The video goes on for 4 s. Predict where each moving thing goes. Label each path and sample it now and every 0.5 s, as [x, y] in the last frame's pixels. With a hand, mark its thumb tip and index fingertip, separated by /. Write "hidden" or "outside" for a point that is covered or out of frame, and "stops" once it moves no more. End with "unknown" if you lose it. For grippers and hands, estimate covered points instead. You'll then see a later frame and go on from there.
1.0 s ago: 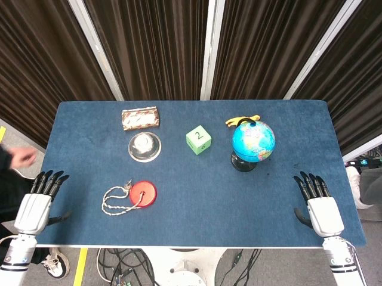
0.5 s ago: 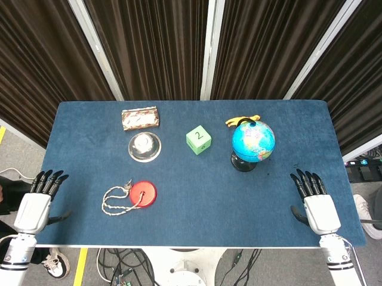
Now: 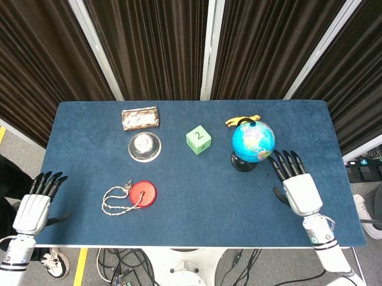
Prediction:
right robot hand: [275, 188]/[268, 157] [261, 182]/[251, 153] [276, 178]/[271, 146] [283, 175]/[282, 143] [270, 179]/[265, 148] [275, 180]/[273, 148] [279, 182]/[277, 150] [267, 186]/[262, 155] [276, 182]/[273, 149]

